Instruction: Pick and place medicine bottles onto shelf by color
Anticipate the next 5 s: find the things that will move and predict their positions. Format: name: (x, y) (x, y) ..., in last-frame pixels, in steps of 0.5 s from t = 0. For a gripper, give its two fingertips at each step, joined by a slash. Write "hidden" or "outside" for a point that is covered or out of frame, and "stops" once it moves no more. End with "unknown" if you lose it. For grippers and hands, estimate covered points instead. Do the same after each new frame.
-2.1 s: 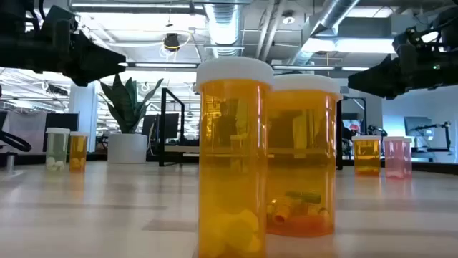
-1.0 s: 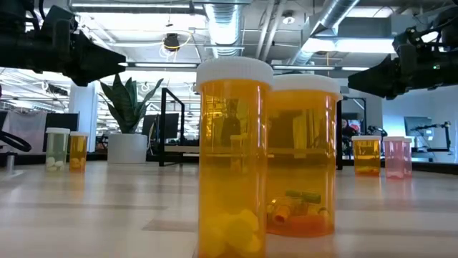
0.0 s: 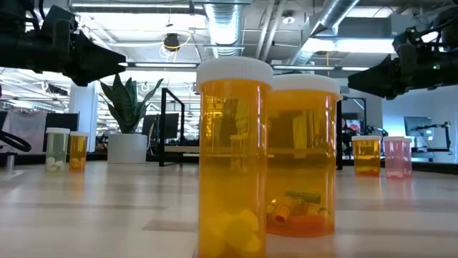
robot's right gripper: (348, 81)/(348, 88) (348, 81)/(348, 88) (348, 81)/(348, 88) (348, 81)/(348, 88) (348, 81)/(348, 88) (348, 81)/(348, 88) (348, 81)/(348, 88) (348, 81)/(348, 88) (348, 81)/(348, 88) (348, 79)/(348, 87) (348, 71)/(348, 91)

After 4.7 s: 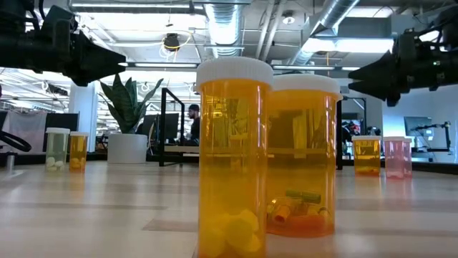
robot's right gripper: (348, 73)/(348, 86) (348, 71)/(349, 92) (349, 70)/(348, 91) (349, 67)/(348, 88) (351, 55)/(353, 76) (358, 95)/(373, 112) (363, 110)/(381, 121) (366, 122)/(382, 130) (354, 127)/(379, 138) (355, 150)/(376, 153) (353, 152)/(369, 155)

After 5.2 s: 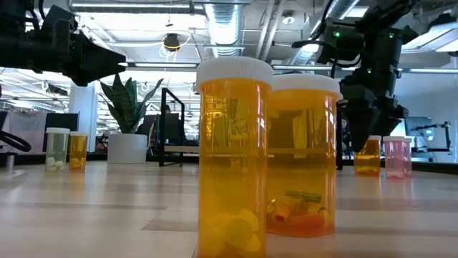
wide amber pill bottle: (366, 156) (368, 149) (349, 124) (323, 116) (308, 115) (299, 116) (291, 116) (288, 124) (289, 132) (289, 136) (289, 137)
robot's right gripper: (354, 152)/(369, 155) (359, 149)/(369, 151) (344, 116)/(343, 117) (325, 105)/(315, 101) (303, 107)/(297, 105) (297, 120)/(292, 121) (287, 120)/(283, 121) (285, 130)/(281, 130) (285, 135)/(283, 135) stops

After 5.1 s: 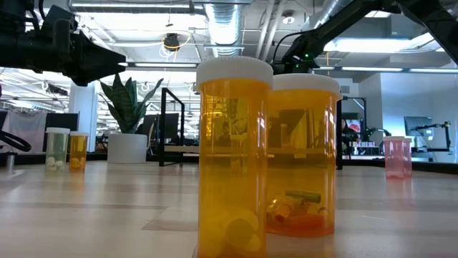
pink pill bottle: (402, 158) (402, 158) (402, 158) (402, 158) (402, 158) (402, 158) (402, 158) (402, 158) (402, 158) (400, 156) (389, 149)
robot's right gripper: (285, 136)/(282, 137) (284, 136)/(281, 136) (288, 124)/(285, 127) (298, 89)/(298, 94) (331, 79)/(338, 88) (379, 104)/(412, 106) (391, 135)/(423, 136) (390, 147)/(420, 151) (388, 154)/(413, 158) (391, 154)/(405, 156) (376, 145)/(388, 148)

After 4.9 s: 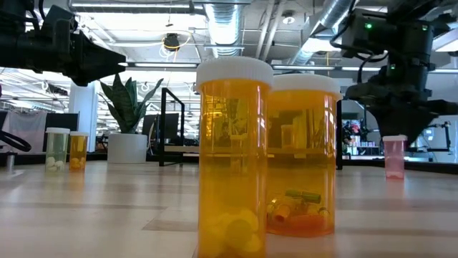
pink pill bottle: (396, 154) (358, 127) (302, 122) (276, 119) (272, 123) (266, 132) (266, 133) stops
robot's right gripper: (382, 150)/(396, 153) (348, 122)/(355, 125) (304, 107)/(308, 109) (282, 113)/(281, 114) (269, 124)/(268, 125) (264, 135)/(263, 136) stops

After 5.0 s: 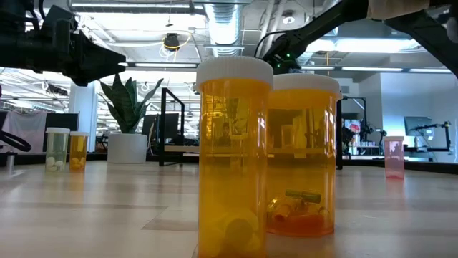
robot's right gripper: (265, 137)/(262, 137) (266, 137)/(262, 137) (265, 137)/(261, 136) (264, 137)/(259, 136) (262, 137)/(259, 136) (265, 139)/(261, 138) (265, 140)/(261, 139) (265, 140)/(261, 139) (266, 140)/(260, 139) (269, 133)/(264, 131) (279, 102)/(274, 103)

